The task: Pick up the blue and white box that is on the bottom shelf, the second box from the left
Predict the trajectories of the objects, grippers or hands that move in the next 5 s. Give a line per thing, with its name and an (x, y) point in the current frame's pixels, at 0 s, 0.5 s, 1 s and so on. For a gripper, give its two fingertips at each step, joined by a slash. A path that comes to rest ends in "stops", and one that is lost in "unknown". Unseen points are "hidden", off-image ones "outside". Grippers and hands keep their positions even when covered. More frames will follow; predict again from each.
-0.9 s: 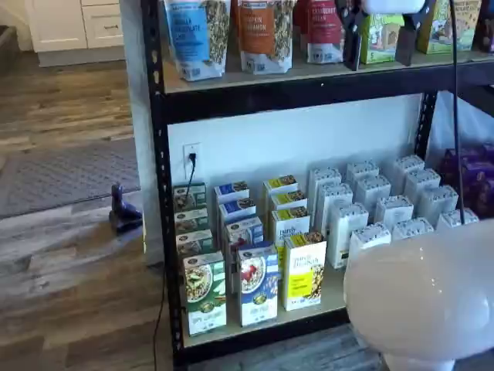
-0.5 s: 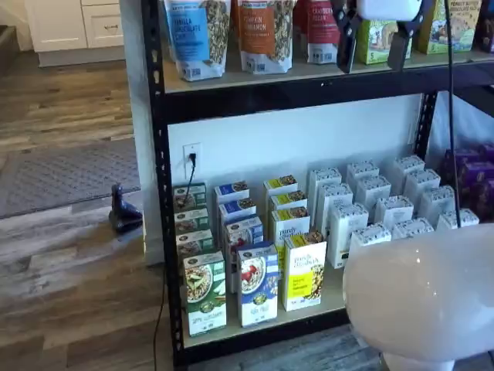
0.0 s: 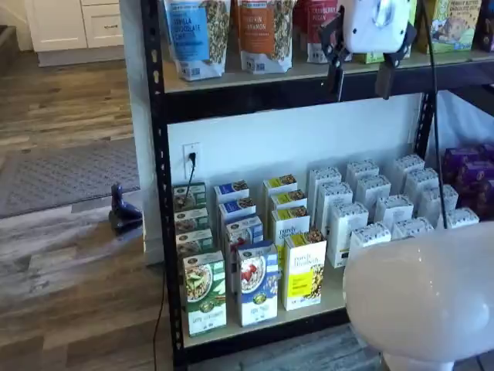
robot gripper: (337, 101)/(384, 99) (319, 134)/(366, 130) (300, 173)/(344, 168) (291, 202)/(333, 196) (283, 215)/(324, 209) (276, 227)/(316, 221) (274, 240)/(312, 233) (273, 251)/(310, 245) (269, 257)/(305, 250) (259, 258)/(294, 251) (253, 258)/(288, 251)

